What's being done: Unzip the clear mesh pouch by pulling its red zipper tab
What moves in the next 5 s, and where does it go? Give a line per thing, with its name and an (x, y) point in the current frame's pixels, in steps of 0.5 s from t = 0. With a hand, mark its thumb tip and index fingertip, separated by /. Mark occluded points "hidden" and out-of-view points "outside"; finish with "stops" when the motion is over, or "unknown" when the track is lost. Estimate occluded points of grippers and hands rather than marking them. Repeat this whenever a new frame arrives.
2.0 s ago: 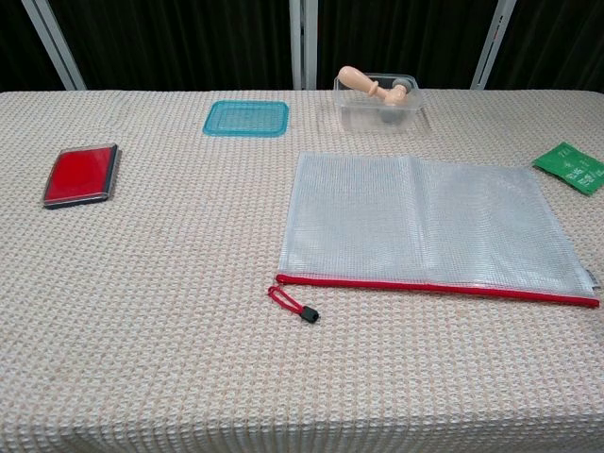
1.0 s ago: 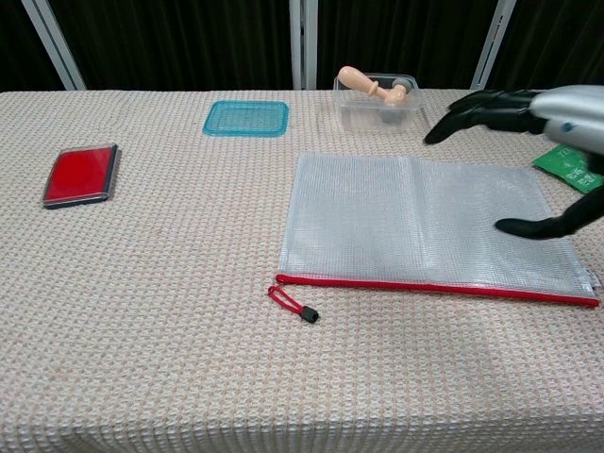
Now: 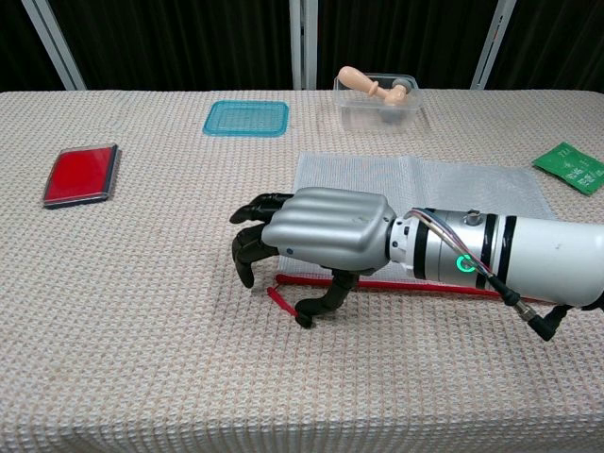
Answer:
clear mesh pouch with red zipper: (426, 228) (426, 228) (426, 228) (426, 228) (425, 228) (421, 227) (401, 236) (380, 239) (372, 240) stops
left robot hand: outside outside outside outside outside outside (55, 228)/(96, 151) (151, 224)/(191, 152) (207, 224)/(238, 174) (219, 217)/(233, 189) (227, 209)/(226, 200)
right robot hand: (296, 307)/(249, 285) (279, 310)/(247, 301) (277, 311)/(255, 307) (279, 308)/(263, 308) (272, 295)/(265, 296) (250, 247)/(243, 247) (205, 175)/(198, 176) (180, 155)/(172, 154) (174, 140)/(165, 139) (177, 137)/(168, 136) (176, 134)/(167, 133)

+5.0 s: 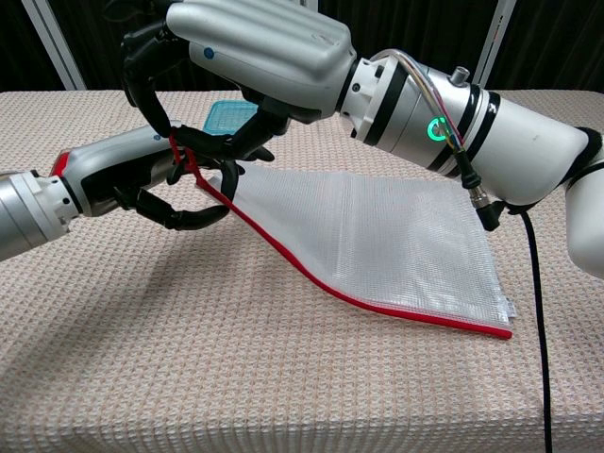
clear mesh pouch with red zipper: (373, 240) (361, 237) (355, 224) (346, 207) (338, 208) (326, 207) (311, 205) (292, 198) (273, 185) (258, 178) (271, 194)
left robot hand: (227, 209)/(226, 200) (212, 202)/(209, 194) (197, 184)/(198, 192) (182, 168)/(189, 174) (170, 150)/(175, 155) (163, 137)/(166, 146) (158, 129)/(157, 144) (148, 123)/(150, 140) (136, 121)/(143, 140) (127, 120)/(139, 140) (132, 137)/(141, 146)
right robot hand: (176, 134)/(167, 133) (193, 147)/(185, 148) (216, 161)/(205, 163) (223, 171)/(215, 172) (228, 172)/(219, 173) (237, 177)/(229, 178) (257, 189)/(248, 189) (309, 223)/(300, 224) (391, 251)/(382, 253) (437, 270)/(427, 271) (441, 272)/(430, 273)

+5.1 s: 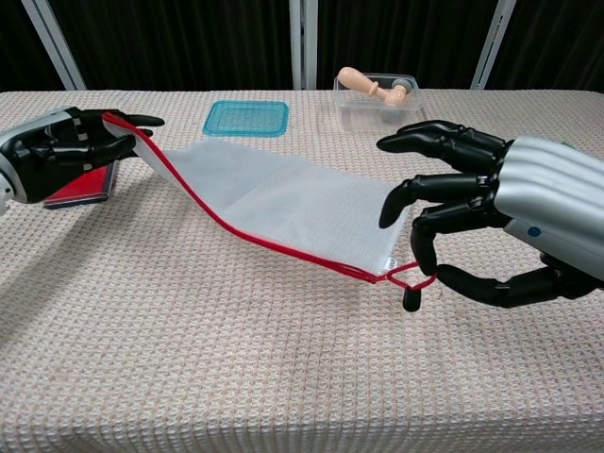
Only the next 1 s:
clear mesh pouch with red zipper: (275, 198) (288, 216) (288, 216)
left robot hand: (133, 142)/(142, 148) (103, 204)/(128, 152) outside
right robot hand: (440, 272)/(429, 273) (445, 270)/(364, 167) outside

